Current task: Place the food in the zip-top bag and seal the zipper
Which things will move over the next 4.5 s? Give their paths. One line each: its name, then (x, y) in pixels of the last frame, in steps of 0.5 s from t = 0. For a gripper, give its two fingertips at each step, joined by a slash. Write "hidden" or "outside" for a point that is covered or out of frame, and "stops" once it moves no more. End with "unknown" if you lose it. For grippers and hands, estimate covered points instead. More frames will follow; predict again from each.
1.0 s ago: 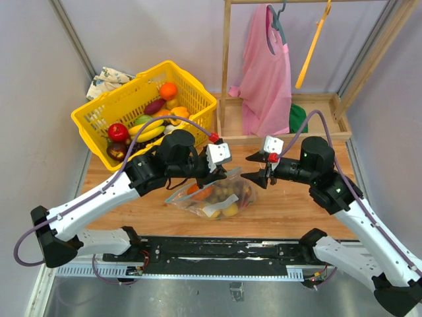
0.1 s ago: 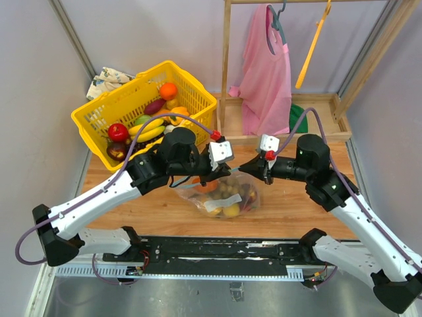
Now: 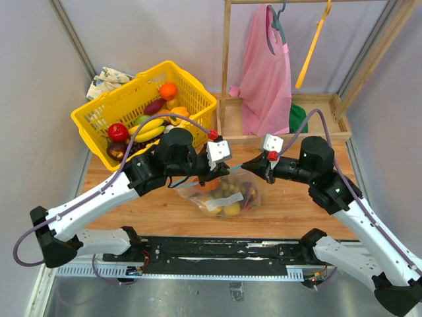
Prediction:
clear zip-top bag of food: (222, 193) (232, 188) (242, 182) (247, 180) (248, 179) (246, 176) (236, 176) (215, 181) stops
robot's left gripper: (229, 171)/(229, 172) (226, 170)/(226, 172) (222, 172)/(222, 173) (218, 172)/(218, 173) (217, 174)/(217, 175) (215, 173)/(216, 174) (206, 182)/(207, 182) (185, 176)/(196, 182) (155, 142)/(180, 148) (140, 134)/(167, 134)
robot's right gripper: (243, 165)/(243, 164) (256, 157)/(257, 156) (274, 150)/(275, 150) (287, 148)/(287, 147) (283, 149)/(284, 149) (270, 154)/(286, 149) (293, 153)/(323, 148) (315, 161)/(348, 162) (317, 163)/(350, 165) (317, 164)/(349, 166)

